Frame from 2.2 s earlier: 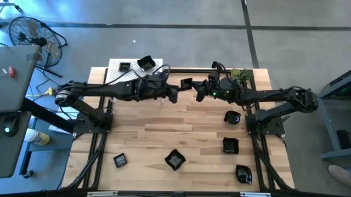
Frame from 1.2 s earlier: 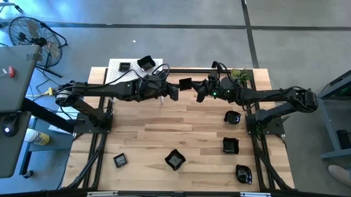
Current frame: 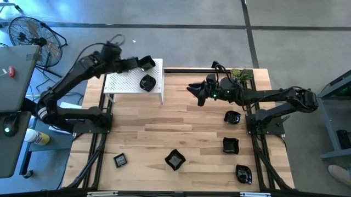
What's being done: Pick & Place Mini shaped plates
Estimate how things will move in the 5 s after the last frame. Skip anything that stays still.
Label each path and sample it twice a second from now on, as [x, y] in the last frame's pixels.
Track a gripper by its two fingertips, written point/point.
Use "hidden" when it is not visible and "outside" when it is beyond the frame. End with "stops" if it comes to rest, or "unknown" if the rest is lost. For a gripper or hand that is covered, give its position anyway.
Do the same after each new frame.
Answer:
small black square dish: [133, 63] [123, 62] [123, 64] [124, 66] stops
robot's left gripper: [130, 65]/[130, 65] [118, 62]/[118, 62] [124, 66]/[124, 66] [123, 68]/[123, 68] [125, 70]/[125, 68] [125, 67]/[125, 66] [137, 71]/[137, 71] [145, 82]/[145, 82] [149, 96]/[149, 96] [150, 104]/[150, 104] [150, 106]/[150, 106]
robot's right gripper: [187, 88]/[188, 85] [187, 91]/[188, 88] [189, 94]/[190, 90] [191, 93]/[191, 89] [191, 93]/[191, 89] [191, 94]/[191, 90] [192, 91]/[193, 90] [203, 106]/[204, 105] [224, 136]/[225, 132] [232, 143]/[233, 137] [229, 143]/[229, 141]

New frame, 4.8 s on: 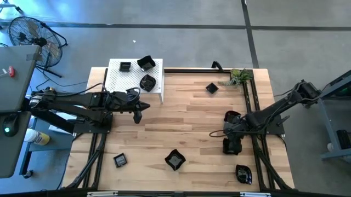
black wavy square bowl: [231, 146] [226, 151] [224, 153] [224, 153] [220, 153] [203, 143] [179, 126] [169, 123] stops
robot's left gripper: [150, 106]/[150, 106] [150, 106]/[150, 106] [150, 106]/[150, 106] [150, 107]/[150, 107] [150, 107]/[150, 107] [150, 107]/[150, 107] [150, 106]/[150, 106] [150, 108]/[150, 108] [153, 113]/[153, 113] [161, 118]/[163, 120] [161, 121]/[163, 122]
robot's right gripper: [230, 143]/[230, 139] [226, 144]/[226, 144] [218, 142]/[218, 141] [222, 146]/[223, 142] [221, 147]/[221, 147] [205, 137]/[205, 137] [178, 119]/[178, 118] [171, 115]/[172, 114] [185, 110]/[185, 109] [200, 110]/[200, 110] [201, 109]/[201, 109]

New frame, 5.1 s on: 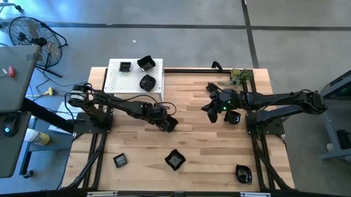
black wavy square bowl: [169, 123] [171, 124] [173, 97] [150, 62] [145, 57] [145, 60] [146, 63] [146, 63] hidden [146, 63] [146, 63]
robot's left gripper: [161, 121]/[163, 123] [164, 122]/[164, 122] [166, 93]/[166, 93] [140, 59]/[140, 59] [139, 56]/[139, 56] [138, 58]/[139, 58] [138, 58]/[139, 59] [141, 52]/[141, 53] [168, 61]/[168, 62] [174, 87]/[174, 87] [175, 97]/[175, 97]
robot's right gripper: [201, 109]/[201, 109] [201, 109]/[201, 109] [201, 109]/[201, 109] [201, 109]/[201, 109] [201, 109]/[201, 109] [201, 108]/[201, 108] [201, 108]/[201, 108] [201, 108]/[201, 108] [204, 109]/[204, 108] [220, 110]/[221, 107] [226, 114]/[226, 109]

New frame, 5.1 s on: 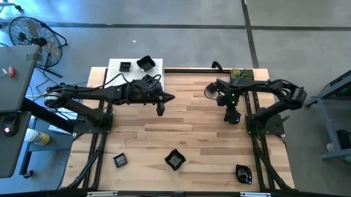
black leaf-shaped dish: [233, 117] [229, 120] [226, 122] [220, 112] [198, 84] [190, 70] [189, 70] [187, 71] [171, 71] [156, 72] [148, 75]
robot's left gripper: [175, 97]/[175, 97] [175, 97]/[175, 97] [174, 96]/[174, 96] [173, 98]/[173, 98] [172, 83]/[173, 85] [173, 75]/[176, 78] [178, 69]/[182, 73] [179, 70]/[179, 70] [168, 65]/[168, 65] [145, 70]/[145, 70] [141, 75]/[141, 75]
robot's right gripper: [228, 115]/[228, 110] [229, 115]/[228, 113] [227, 116]/[227, 116] [221, 105]/[221, 105] [204, 79]/[204, 79] [199, 67]/[199, 67] [198, 67]/[198, 67] [197, 68]/[198, 68] [194, 73]/[198, 68] [193, 77]/[195, 72] [192, 77]/[195, 73]

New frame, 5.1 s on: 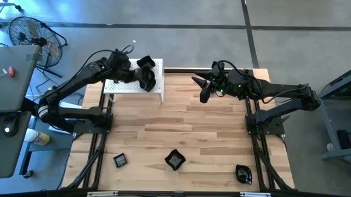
black leaf-shaped dish: [146, 76] [147, 78] [148, 81] stops
robot's left gripper: [140, 78]/[140, 78] [141, 80]/[141, 80] [140, 83]/[142, 82] [138, 81]/[141, 80] [147, 79]/[147, 79] [156, 92]/[156, 92] [157, 93]/[157, 93] stops
robot's right gripper: [192, 77]/[195, 73] [192, 77]/[195, 73] [192, 77]/[195, 73] [193, 80]/[195, 76] [203, 87]/[203, 86] [215, 87]/[218, 86] [216, 87]/[218, 86] [215, 87]/[217, 87] [215, 80]/[218, 79] [214, 87]/[216, 85] [213, 86]/[213, 86]

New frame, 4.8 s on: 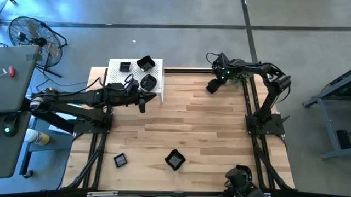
small black square dish: [212, 88] [210, 89] [210, 90] [208, 90] [198, 90] [190, 92] [188, 94] [184, 92] [180, 89] [164, 73] [143, 63]
robot's left gripper: [157, 95]/[157, 95] [157, 96]/[157, 96] [157, 96]/[157, 96] [157, 97]/[157, 97] [161, 96]/[162, 98] [168, 94]/[170, 97] [180, 90]/[183, 94] [182, 93]/[183, 94] [177, 91]/[177, 91] [156, 69]/[156, 69] [139, 60]/[139, 60]
robot's right gripper: [213, 86]/[214, 86] [212, 87]/[213, 87] [211, 88]/[212, 88] [211, 88]/[211, 88] [202, 87]/[202, 86] [193, 90]/[193, 90] [192, 91]/[192, 91] [190, 92]/[190, 91] [190, 91]/[192, 88] [206, 81]/[206, 80] [213, 78]/[213, 78]

